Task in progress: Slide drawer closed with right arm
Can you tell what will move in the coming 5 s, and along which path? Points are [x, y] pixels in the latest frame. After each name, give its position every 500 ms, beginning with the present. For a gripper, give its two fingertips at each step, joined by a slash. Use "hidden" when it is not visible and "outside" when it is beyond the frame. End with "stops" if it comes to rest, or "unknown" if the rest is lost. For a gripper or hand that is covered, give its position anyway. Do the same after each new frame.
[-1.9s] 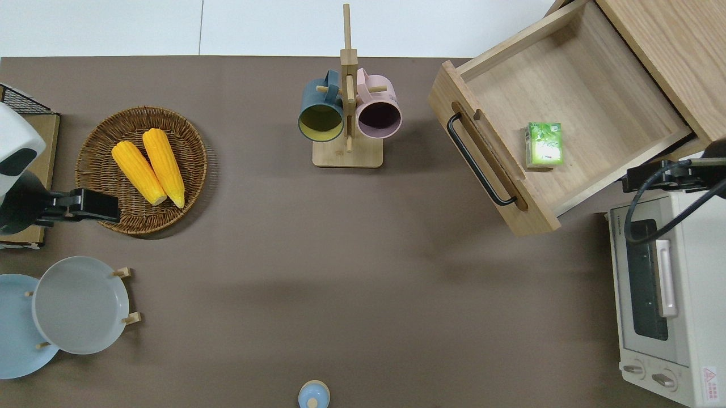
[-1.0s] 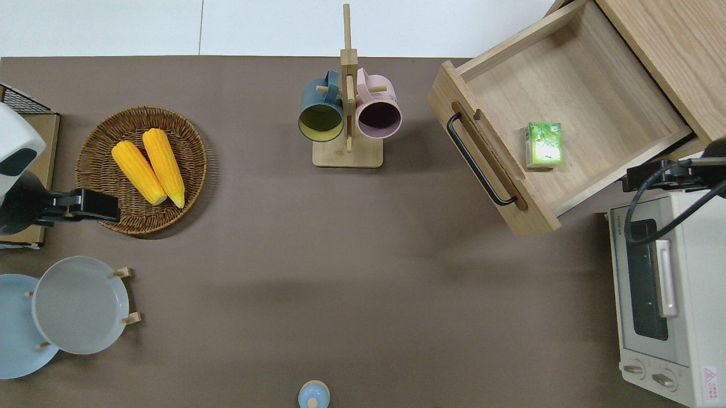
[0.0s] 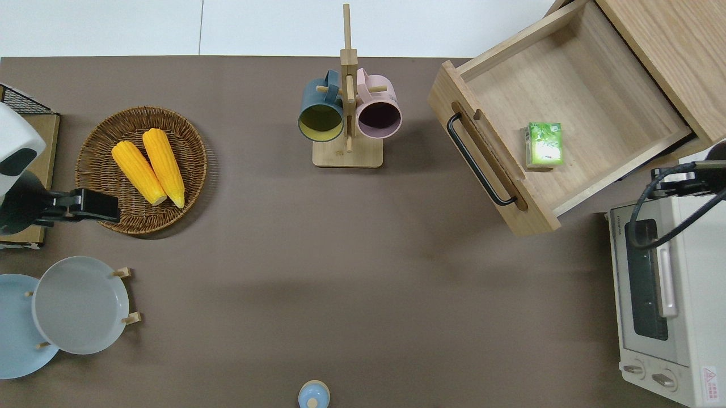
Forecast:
wooden drawer with black handle: [563, 116] [563, 116] [563, 116] [563, 116] [563, 116] [563, 116] [563, 116] [563, 116] [568, 112] [589, 101] [598, 95]
robot's right gripper: [648, 193]/[648, 193] [647, 209]/[646, 209] [617, 214]/[616, 214] [536, 215]/[535, 215] [465, 209]/[464, 209] [446, 202]/[446, 202] [438, 204]/[437, 204] [439, 192]/[439, 192] [453, 176]/[453, 176] [470, 161]/[470, 161] [491, 148]/[490, 147]

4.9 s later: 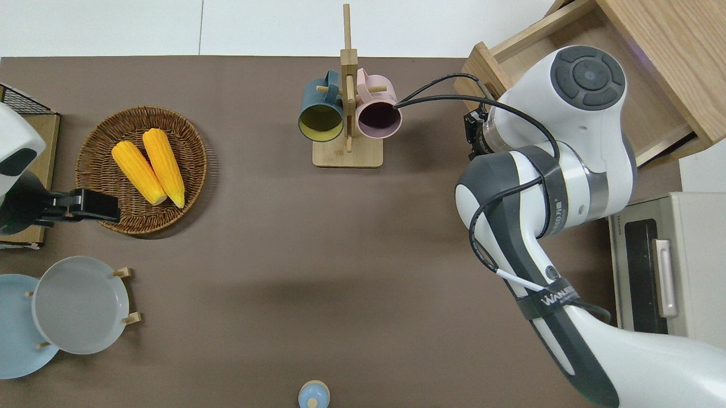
wooden drawer with black handle: [596, 96] [616, 84] [638, 73] [657, 61] [673, 52] [681, 47] [685, 44] [690, 41] stops
robot's right gripper: [487, 150]/[487, 149] [504, 142]/[504, 142] [521, 130]/[520, 129] [533, 122]/[533, 121] [556, 116]/[556, 116] [571, 115]/[570, 115] [570, 115]/[570, 115] [570, 115]/[570, 115] [570, 115]/[570, 115] [549, 120]/[549, 120] [523, 137]/[522, 137]

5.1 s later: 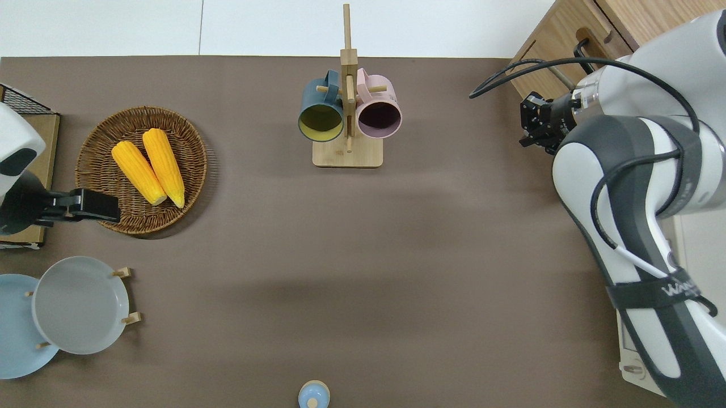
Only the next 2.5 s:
robot's right gripper: [522, 140]/[522, 140] [544, 170]/[544, 170] [610, 197]/[610, 196] [648, 212]/[646, 212] [635, 217]/[615, 220] [659, 212]/[600, 220]

